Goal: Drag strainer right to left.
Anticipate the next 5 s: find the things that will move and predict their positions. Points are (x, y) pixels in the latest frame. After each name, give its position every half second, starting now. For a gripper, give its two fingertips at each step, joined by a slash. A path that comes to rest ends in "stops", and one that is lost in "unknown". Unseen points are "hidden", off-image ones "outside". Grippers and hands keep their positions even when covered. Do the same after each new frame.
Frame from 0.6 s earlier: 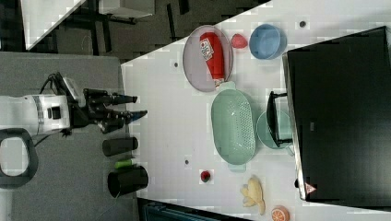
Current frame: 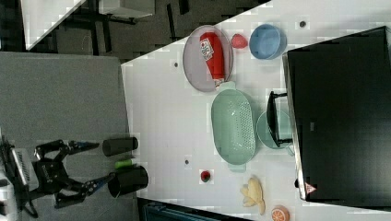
green oval strainer: (233, 127) (233, 127) (233, 127) (230, 127) (226, 127) (219, 127) (203, 130) (191, 132) (180, 135) (169, 137) (163, 138)
black robot gripper: (99, 145)/(114, 175) (156, 139)/(166, 167) (213, 133)/(217, 158) (224, 128)/(226, 153) (220, 124)/(222, 148) (213, 121)/(215, 144) (195, 122)/(199, 145) (184, 123)/(188, 146) (174, 124)/(178, 147) (164, 125)/(168, 148) (157, 127)/(160, 147)

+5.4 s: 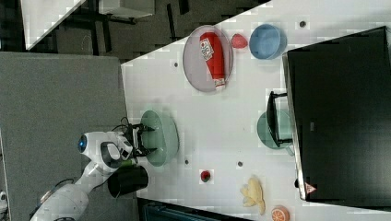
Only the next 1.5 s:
black robot gripper: (155, 129)/(157, 148) (131, 122)/(134, 145) (128, 117)/(137, 147) (157, 115)/(177, 157)

